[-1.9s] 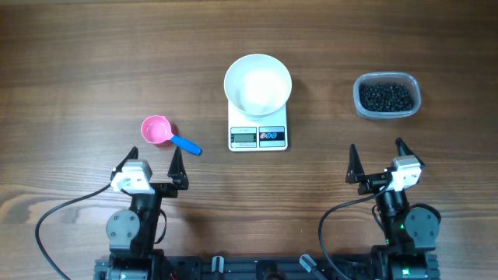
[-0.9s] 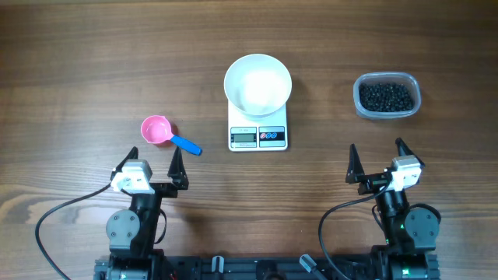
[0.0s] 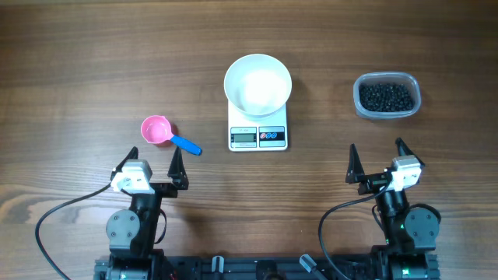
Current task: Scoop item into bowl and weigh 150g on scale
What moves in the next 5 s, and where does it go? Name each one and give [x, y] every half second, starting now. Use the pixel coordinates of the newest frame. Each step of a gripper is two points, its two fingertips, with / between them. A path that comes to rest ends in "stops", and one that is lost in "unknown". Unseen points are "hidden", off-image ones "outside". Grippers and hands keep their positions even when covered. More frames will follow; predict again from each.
robot's left gripper: [136, 149]/[176, 149] [136, 149]/[176, 149] [135, 147]/[176, 148] [129, 147]/[171, 146] [112, 137]/[156, 129] [101, 116]/[149, 101] [128, 117]/[171, 105] [125, 134]/[153, 107] [138, 149]/[160, 124] [132, 149]/[148, 125] [133, 156]/[153, 127]

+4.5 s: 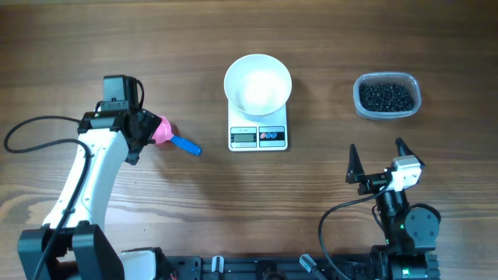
pink scoop with blue handle: [166, 135] [166, 135] [166, 135] [166, 135] [166, 135] [167, 133] [167, 131] [168, 129] [164, 127] [168, 128] [190, 126]
robot's left gripper: [132, 149]/[148, 125] [133, 156]/[153, 127] [135, 149]/[152, 125] [141, 146]/[152, 131] [145, 143]/[151, 133] [147, 139]/[150, 135] [149, 139]/[150, 137] [155, 140]/[155, 139] [148, 130]/[148, 130] [150, 132]/[150, 132] [176, 131]/[176, 131]
robot's right gripper: [353, 145]/[396, 139] [353, 145]/[396, 139] [353, 145]/[396, 139] [353, 145]/[396, 139] [353, 145]/[396, 139] [353, 145]/[396, 139] [353, 145]/[396, 139] [353, 145]/[396, 139] [353, 145]/[396, 139] [349, 145]/[370, 145] [339, 156]/[337, 156]

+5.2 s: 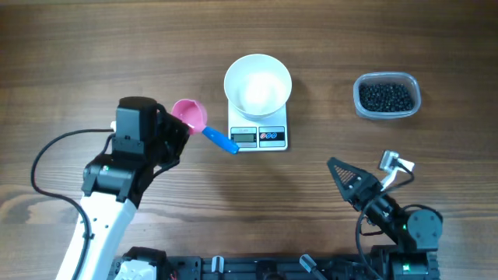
pink scoop with blue handle: [199, 124] [220, 123] [234, 123] [254, 135] [261, 139] [261, 139] [261, 139] [260, 142] stops
robot's left gripper: [186, 127]/[186, 127] [207, 124]/[207, 124] [221, 128]/[221, 127] [240, 138]/[240, 138] [246, 143]/[246, 143] [246, 143]/[246, 143] [247, 143]/[247, 143] [244, 148]/[244, 148] stops
robot's right gripper: [329, 161]/[330, 161] [311, 151]/[318, 147] [271, 165]/[282, 156] [268, 154]/[279, 148] [271, 152]/[277, 150] [268, 157]/[273, 156] [267, 157]/[272, 156] stops

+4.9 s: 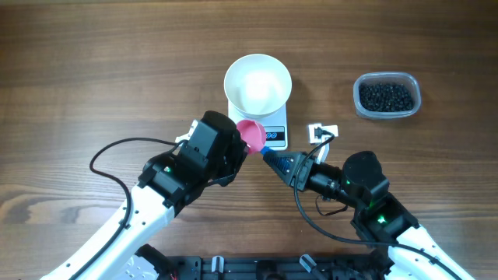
pink scoop with blue handle: [258, 144] [258, 145] [258, 145] [257, 145] [261, 143] [273, 138] [335, 131] [358, 131] [382, 124] [389, 115] [387, 111]
robot's left gripper: [244, 148]/[245, 148] [243, 151]/[243, 151] [243, 151]/[243, 151] [243, 151]/[244, 150] [239, 159]/[247, 144] [221, 155]/[242, 125] [211, 148]/[238, 124] [214, 148]/[239, 127] [236, 130]/[236, 130] [266, 146]/[266, 146] [269, 143]/[269, 143]
robot's right gripper: [265, 156]/[268, 156] [265, 156]/[268, 157] [265, 156]/[268, 157] [267, 157]/[268, 157] [268, 156]/[268, 156] [285, 149]/[286, 149] [343, 142]/[344, 142] [360, 142]/[361, 142] [392, 135]/[393, 135] [388, 126]/[390, 126] [386, 123]/[387, 124]

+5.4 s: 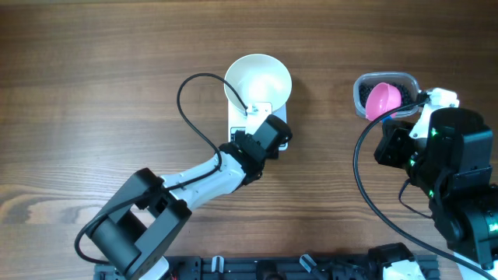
pink scoop with blue handle: [387, 110] [387, 110] [387, 110] [387, 110] [387, 110] [387, 110] [381, 104] [372, 97] [369, 84] [368, 78] [367, 75]
robot's left gripper: [262, 133]/[262, 133] [261, 130]/[261, 130] [263, 132]/[263, 132] [265, 134]/[265, 134] [265, 135]/[265, 135] [264, 136]/[264, 136] [263, 139]/[264, 139] [179, 129]/[220, 122] [170, 118]/[212, 123] [161, 114]/[199, 138] [161, 124]/[194, 160]
robot's right gripper: [386, 123]/[387, 124] [386, 123]/[387, 124] [386, 123]/[387, 124] [386, 122]/[388, 123] [386, 122]/[387, 123] [386, 122]/[387, 123] [385, 120]/[386, 120] [369, 105]/[370, 105] [365, 90]/[366, 90] [365, 82]/[366, 82] [362, 84]/[363, 84]

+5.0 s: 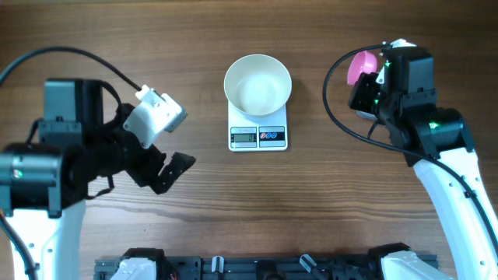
pink scoop with blue handle: [367, 75] [356, 92] [355, 93] [354, 99] [359, 108] [367, 118] [384, 114] [401, 109] [409, 105] [406, 102] [402, 100]
robot's left gripper: [161, 124]/[194, 160] [170, 110]/[195, 149] [171, 111]/[197, 148] [174, 114]/[199, 152] stops
robot's right gripper: [362, 84]/[363, 84] [353, 99]/[354, 100] [353, 100]/[354, 100] [353, 104]/[354, 104] [356, 109]/[357, 109] [368, 124]/[369, 124] [378, 105]/[379, 105] [379, 106]/[381, 106] [416, 109]/[418, 109] [400, 96]/[401, 96] [402, 97]/[403, 97]

